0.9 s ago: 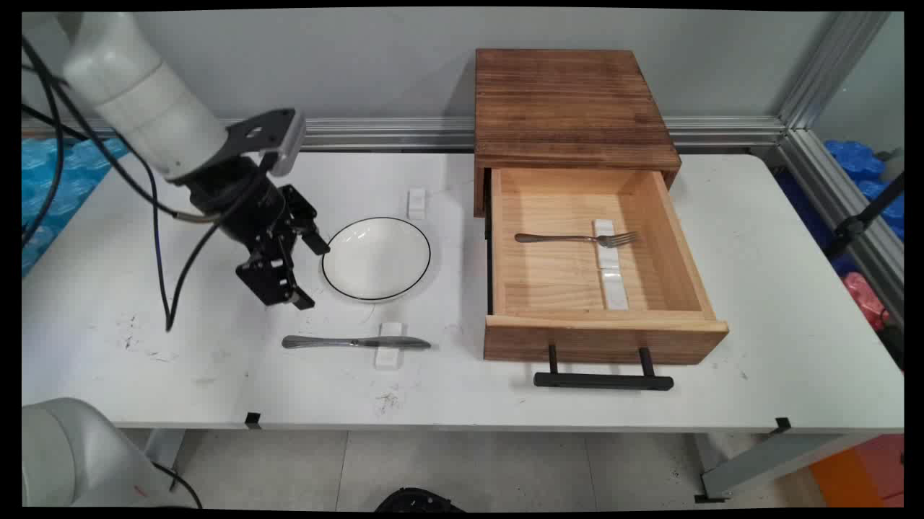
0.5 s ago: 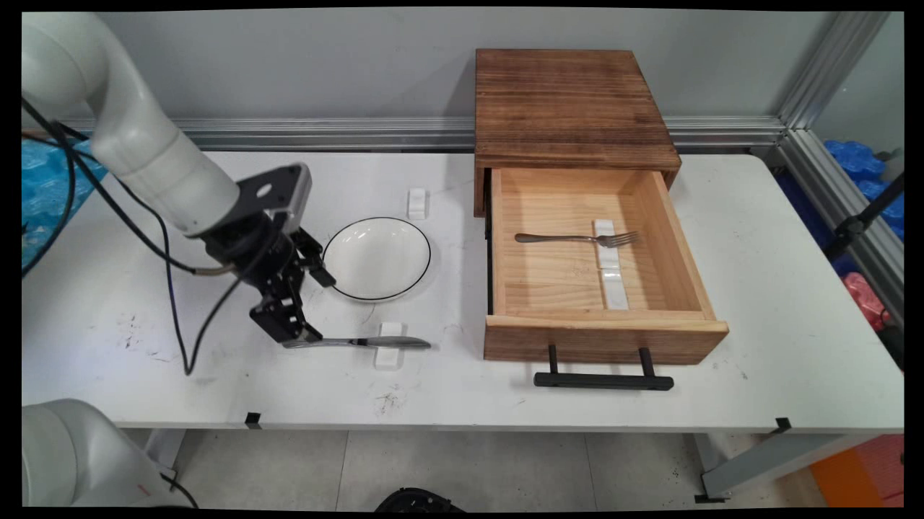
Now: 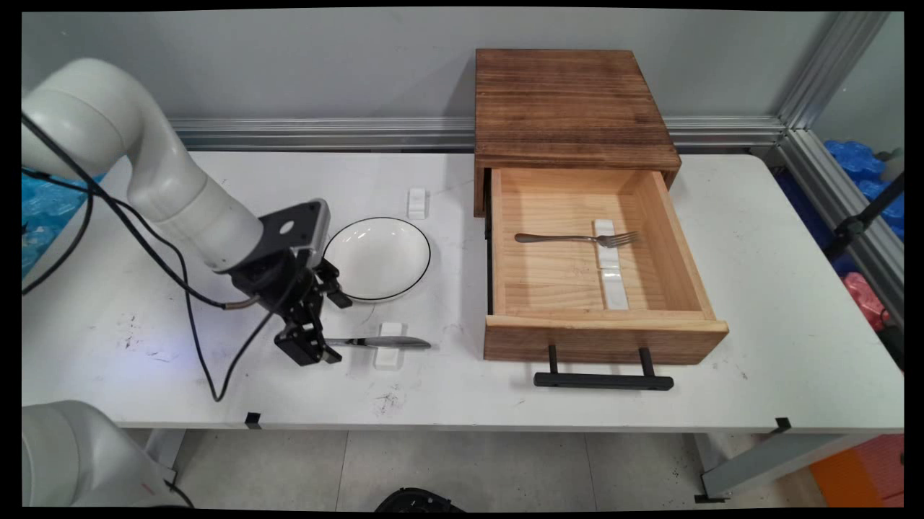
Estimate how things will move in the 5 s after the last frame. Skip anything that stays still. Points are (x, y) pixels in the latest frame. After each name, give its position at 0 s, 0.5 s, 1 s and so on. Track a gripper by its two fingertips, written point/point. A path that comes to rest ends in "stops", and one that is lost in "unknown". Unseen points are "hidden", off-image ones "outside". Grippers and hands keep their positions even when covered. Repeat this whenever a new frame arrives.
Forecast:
silver table knife: (357, 342) (357, 342) (357, 342) (356, 342) (354, 342) (357, 328) (347, 294) (379, 251) (448, 243) (523, 244) (599, 245)
black robot gripper: (338, 359)/(348, 304) (346, 370)/(356, 315) (344, 371)/(355, 322) (344, 364)/(352, 329) (344, 352)/(349, 337) (347, 335)/(351, 325) (337, 301)/(341, 291) (370, 259)/(374, 249) (437, 252)/(440, 242) (511, 255)/(513, 244) (585, 257)/(585, 245)

